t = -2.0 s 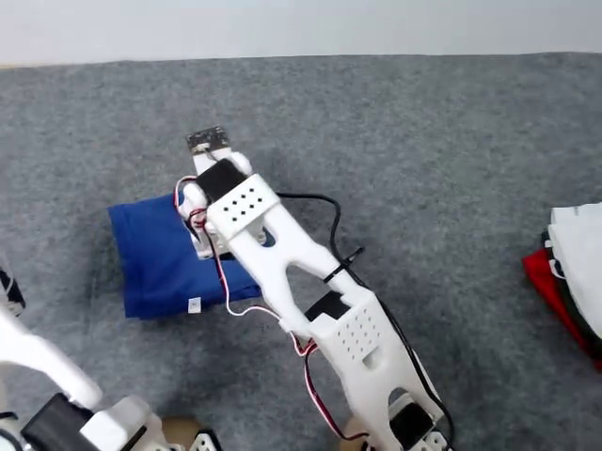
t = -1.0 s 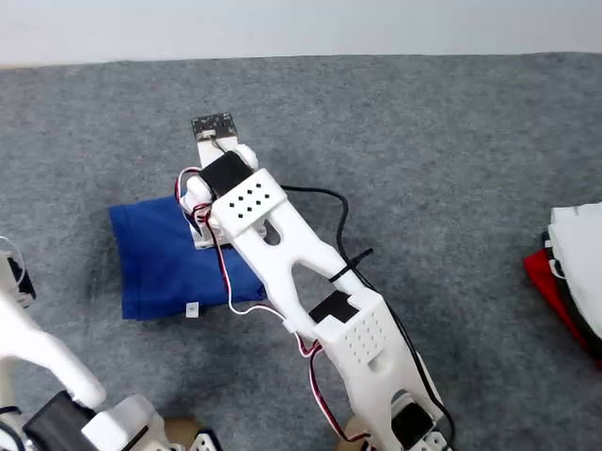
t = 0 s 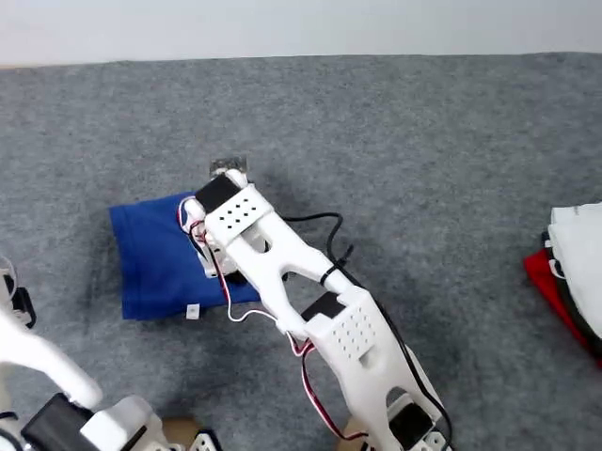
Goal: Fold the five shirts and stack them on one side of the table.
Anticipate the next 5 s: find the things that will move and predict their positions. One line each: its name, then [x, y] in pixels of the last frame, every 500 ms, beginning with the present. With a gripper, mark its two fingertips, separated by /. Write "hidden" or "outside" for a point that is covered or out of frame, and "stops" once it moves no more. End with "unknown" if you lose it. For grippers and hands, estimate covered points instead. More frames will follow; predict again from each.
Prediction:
folded blue shirt: [189, 251] [189, 251] [216, 245] [260, 242] [297, 226] [310, 218] stops
left gripper: [19, 330]/[27, 325] [19, 330]/[27, 325] [23, 335]/[32, 331] [21, 334]/[29, 329] [16, 330]/[24, 326] [14, 329]/[23, 324] [14, 329]/[23, 324] [14, 329]/[23, 324] [14, 329]/[23, 324] [14, 329]/[23, 324] [29, 342]/[38, 338]
right gripper: [256, 265]/[233, 272] [245, 273]/[237, 276] [283, 259]/[276, 262] [338, 234]/[331, 238] [381, 203]/[370, 211] [396, 169]/[378, 183] [365, 220]/[342, 231] [331, 266]/[309, 275] [332, 233]/[308, 242] [341, 180]/[315, 191] [336, 194]/[308, 191]

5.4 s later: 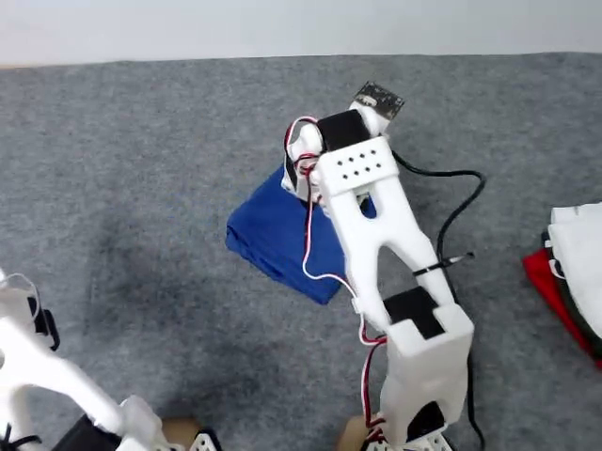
folded blue shirt: [310, 220] [310, 220] [310, 220] [309, 217] [307, 207] [325, 181] [343, 155] [421, 147] [518, 168] [580, 199] [600, 233]
left gripper: [41, 352]/[50, 349] [38, 348]/[46, 344] [34, 343]/[42, 339] [34, 343]/[42, 339] [33, 340]/[41, 336] [33, 340]/[41, 336] [33, 340]/[41, 336] [33, 340]/[41, 336] [40, 330]/[49, 326] [50, 324]/[58, 320] [55, 326]/[63, 322]
right gripper: [331, 205]/[303, 191] [333, 212]/[301, 195] [334, 220]/[298, 200] [314, 217]/[305, 211] [330, 206]/[324, 202] [348, 175]/[341, 172] [365, 143]/[358, 142] [445, 134]/[438, 132] [546, 153]/[539, 149] outside outside

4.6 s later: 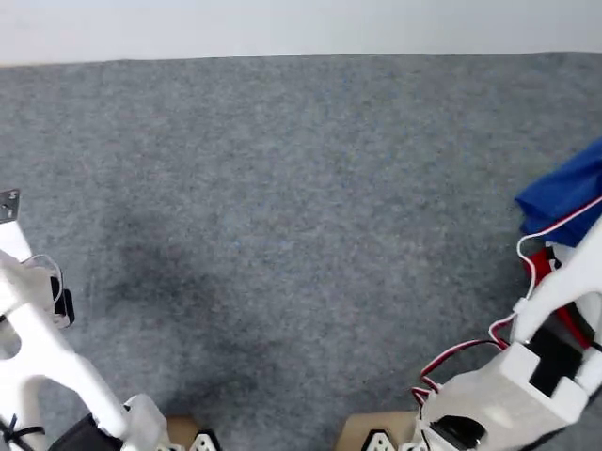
folded blue shirt: [591, 205] [600, 240] [600, 268] stops
left gripper: [52, 323]/[60, 319] [56, 327]/[64, 323] [56, 327]/[64, 323] [56, 327]/[64, 323] [56, 327]/[64, 323] [56, 327]/[64, 324] [56, 328]/[65, 325] [56, 329]/[65, 325] [56, 329]/[65, 325] [66, 323]/[75, 320] [75, 320]/[83, 318]

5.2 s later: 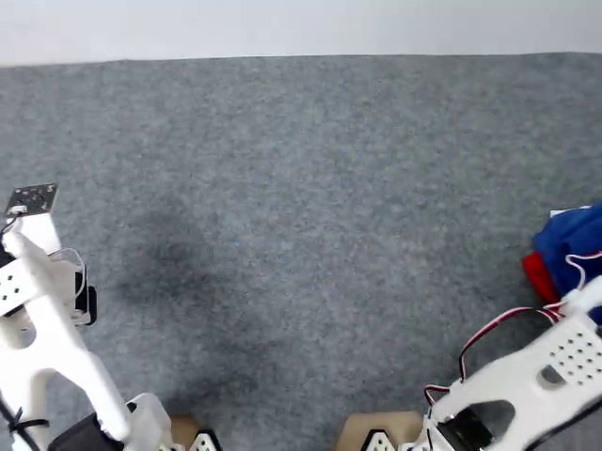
right gripper: outside outside outside outside outside outside outside outside outside [596, 242]/[588, 235] [587, 215]/[579, 208]

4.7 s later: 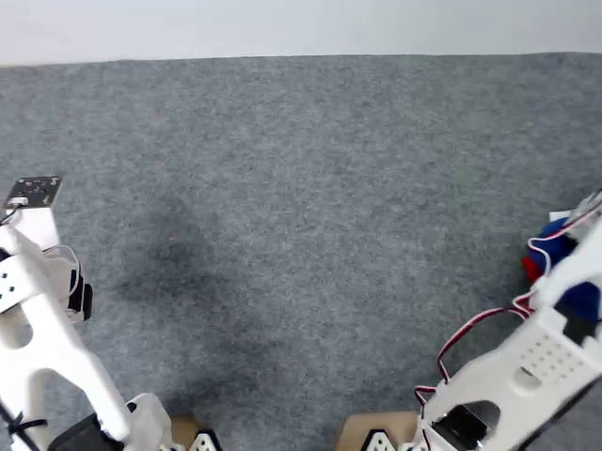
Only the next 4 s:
left gripper: [71, 315]/[79, 314] [73, 313]/[82, 312] [111, 280]/[120, 279] [143, 257]/[151, 256] [160, 259]/[169, 257] [174, 274]/[182, 274] [182, 283]/[189, 284] [182, 299]/[189, 300] [182, 303]/[189, 304]
right gripper: [596, 242]/[588, 235] [581, 200]/[573, 195] [561, 218]/[554, 213] [521, 236]/[514, 233] [458, 259]/[451, 257] [426, 287]/[418, 286] [414, 311]/[406, 310] [412, 324]/[405, 323] [412, 326]/[404, 325]

